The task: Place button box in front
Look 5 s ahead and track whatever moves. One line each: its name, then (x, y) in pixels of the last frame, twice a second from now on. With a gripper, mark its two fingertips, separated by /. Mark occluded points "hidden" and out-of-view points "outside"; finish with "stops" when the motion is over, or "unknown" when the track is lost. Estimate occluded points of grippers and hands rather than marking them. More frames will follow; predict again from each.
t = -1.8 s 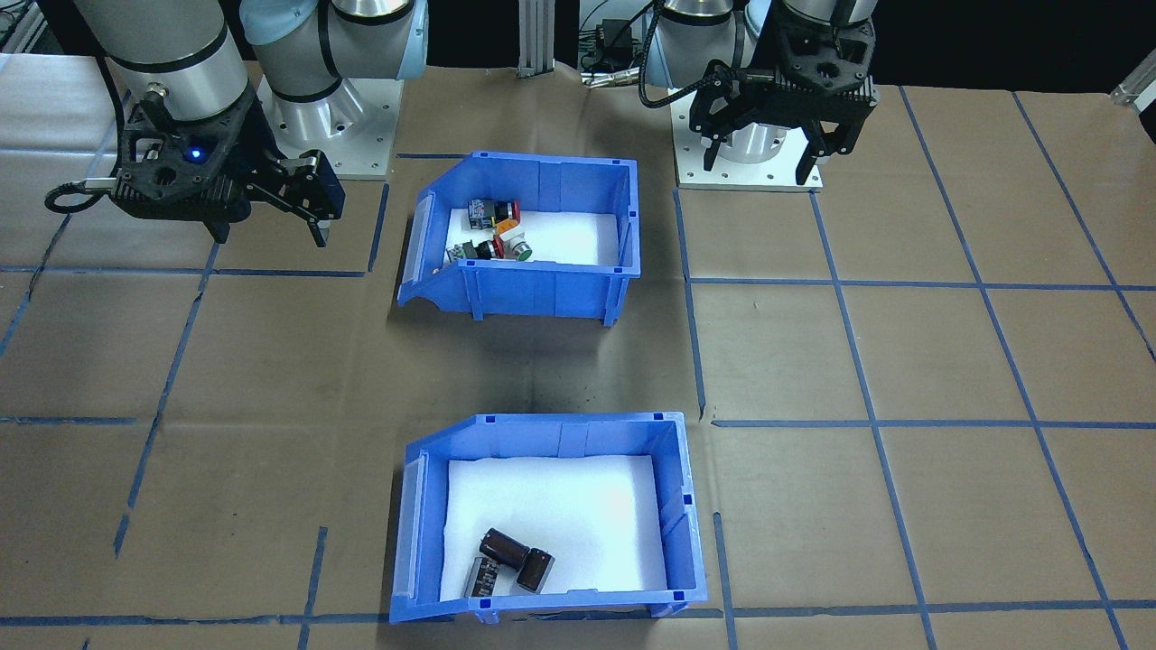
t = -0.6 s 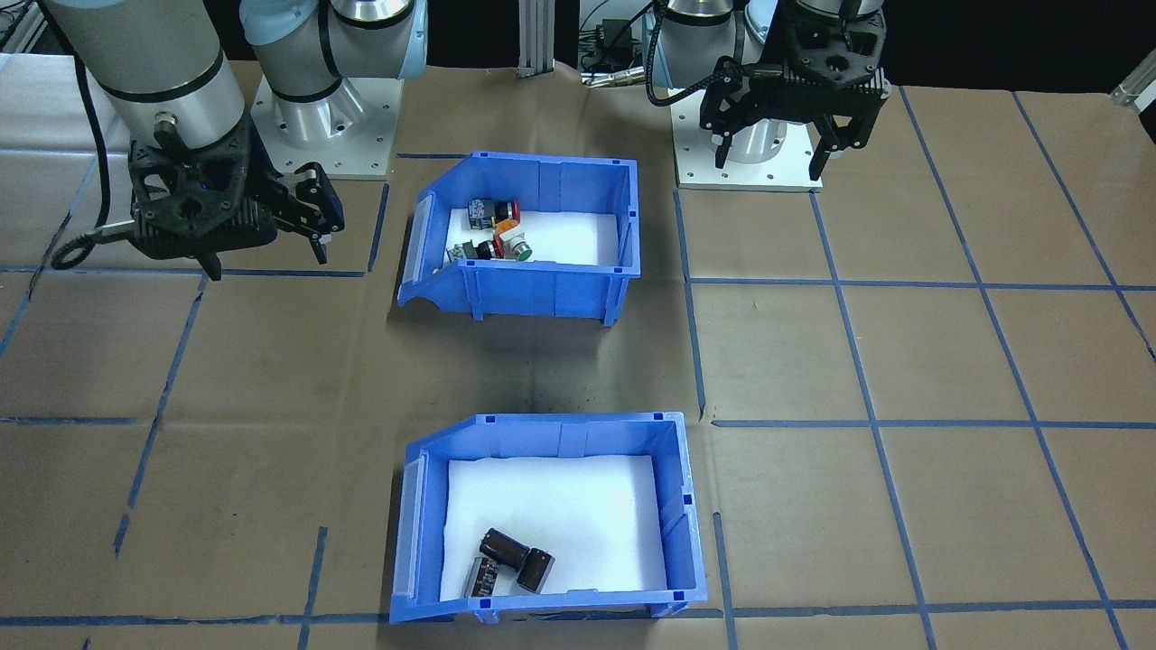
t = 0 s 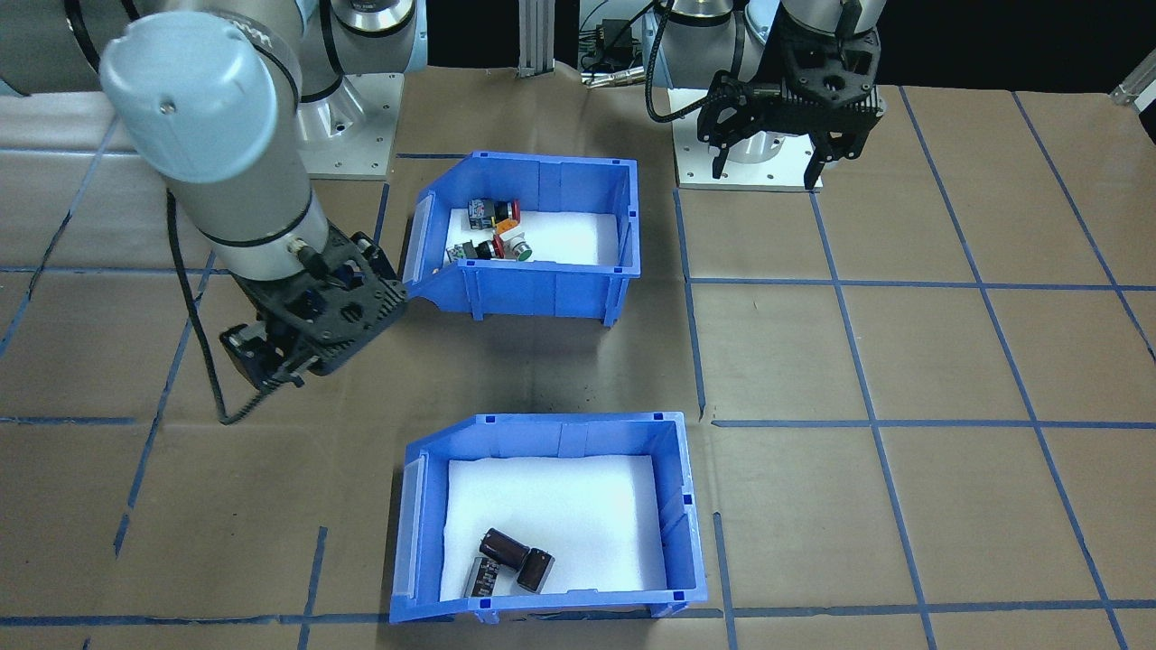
blue bin with push buttons: (524, 237) (524, 237) (524, 237) (524, 237) (524, 237) (524, 237) (524, 237) (524, 240) (541, 277) (569, 332) (565, 393)
blue bin with black capacitors: (549, 516) (549, 516) (549, 516) (550, 517) (550, 518) (551, 518) (510, 530) (338, 552) (217, 517) (144, 447) (136, 400)
left gripper: (294, 383)/(379, 329) (426, 417)/(471, 371) (555, 451)/(560, 412) (565, 456)/(569, 423) (576, 461)/(579, 434) (586, 465)/(588, 445) (548, 467)/(550, 450) (362, 492)/(370, 475) (217, 458)/(228, 442) (118, 387)/(129, 373) (107, 338)/(117, 326)
right gripper: (715, 177)/(807, 188) (687, 168)/(775, 166) (659, 159)/(743, 144) (629, 162)/(687, 143) (599, 166)/(632, 142) (570, 169)/(576, 141) (560, 190)/(563, 168) (552, 196)/(554, 181) (569, 227)/(570, 214) (599, 273)/(600, 259) (596, 334)/(598, 319)

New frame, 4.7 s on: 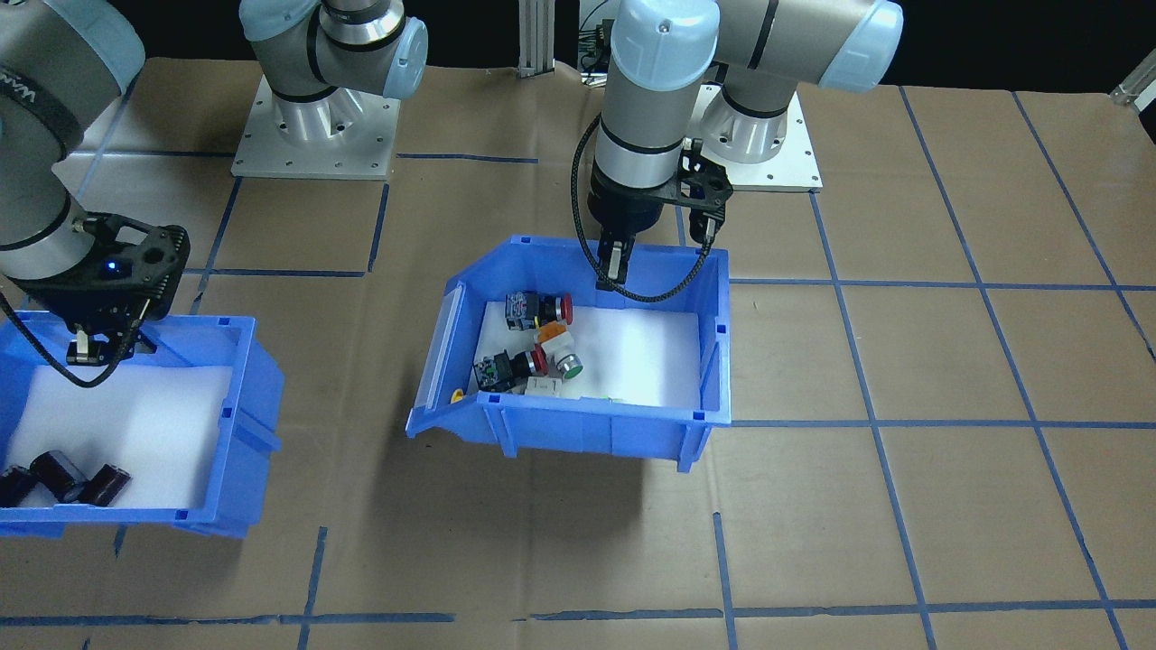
blue bin with push buttons: (578, 350) (558, 414) (539, 478) (519, 542) (515, 538) (513, 526) stops
blue bin with black capacitors: (119, 424) (145, 387) (170, 350) (196, 313) (245, 293) (297, 274) (364, 268) (433, 264) (461, 262) (467, 261) (474, 257)
left gripper: (85, 363)/(96, 350) (117, 326)/(127, 314) (150, 289)/(158, 277) (182, 252)/(190, 241) (246, 231)/(252, 220) (314, 213)/(317, 202) (381, 211)/(384, 200) (449, 210)/(451, 199) (479, 209)/(481, 199) (487, 209)/(489, 198) (493, 206)/(495, 193)
right gripper: (609, 289)/(610, 274) (590, 357)/(591, 341) (570, 425)/(572, 408) (551, 493)/(553, 475) (547, 491)/(549, 473) (544, 481)/(546, 463) (589, 413)/(646, 398) (640, 339)/(756, 327) (680, 258)/(800, 245) (705, 186)/(803, 178) (701, 160)/(793, 174)

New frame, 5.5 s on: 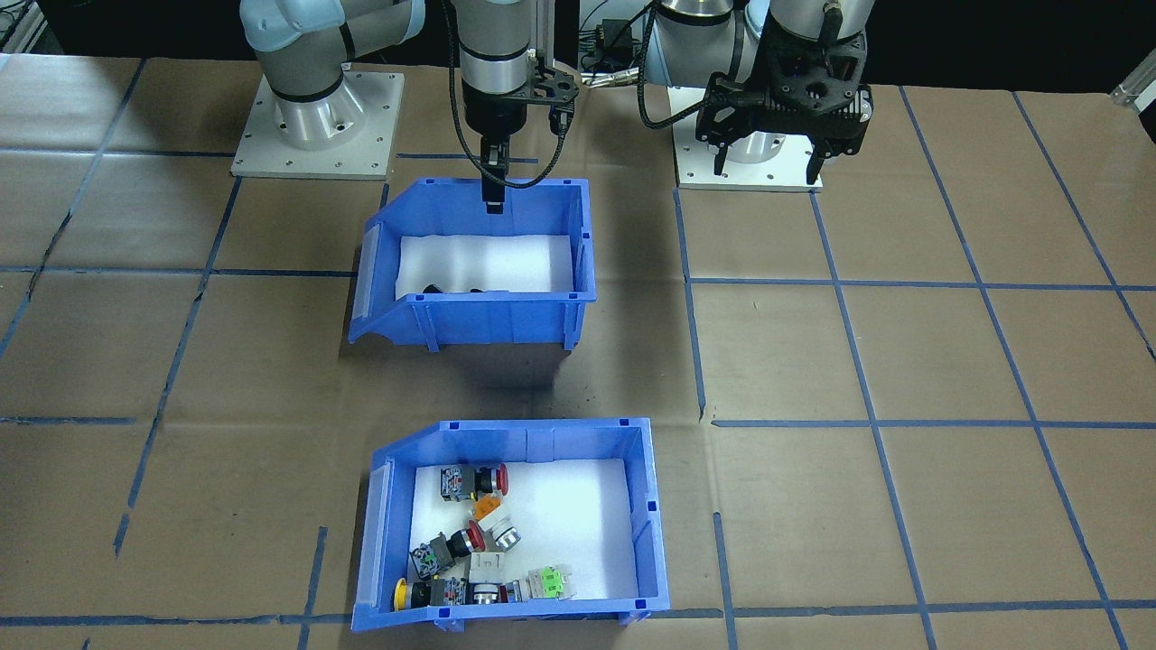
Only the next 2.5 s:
left gripper: (493, 213)/(495, 177) (410, 234)/(442, 197) (327, 256)/(390, 217) (272, 262)/(354, 230) (250, 250)/(338, 234) (228, 237)/(322, 238)

